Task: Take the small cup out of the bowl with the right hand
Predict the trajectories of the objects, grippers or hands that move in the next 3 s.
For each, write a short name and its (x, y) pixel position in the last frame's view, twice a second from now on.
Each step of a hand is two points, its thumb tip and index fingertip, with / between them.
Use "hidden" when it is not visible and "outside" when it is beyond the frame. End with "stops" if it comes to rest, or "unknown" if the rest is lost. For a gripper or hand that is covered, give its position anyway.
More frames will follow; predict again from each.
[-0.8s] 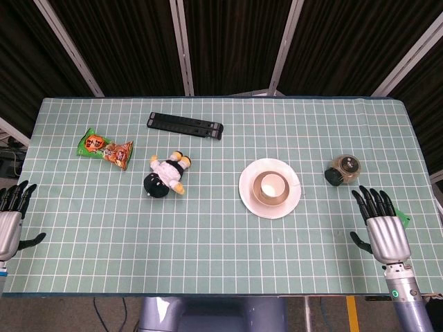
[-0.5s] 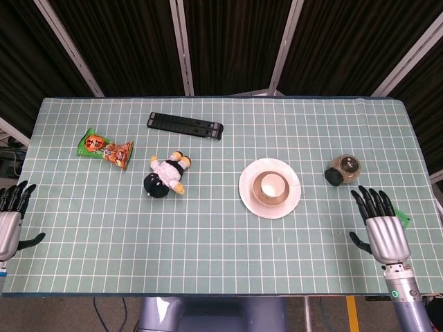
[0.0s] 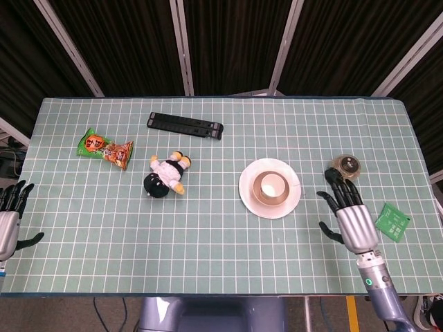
small white cup: (272, 187) (272, 187) (272, 187) (271, 186) (279, 182) (319, 187) (332, 197)
right robot hand: (320, 223)/(318, 193) (283, 213)/(281, 198) (276, 202)/(275, 190) (274, 198)/(273, 190) (281, 192)/(281, 187) (322, 195)/(322, 190) (336, 207)/(336, 201)

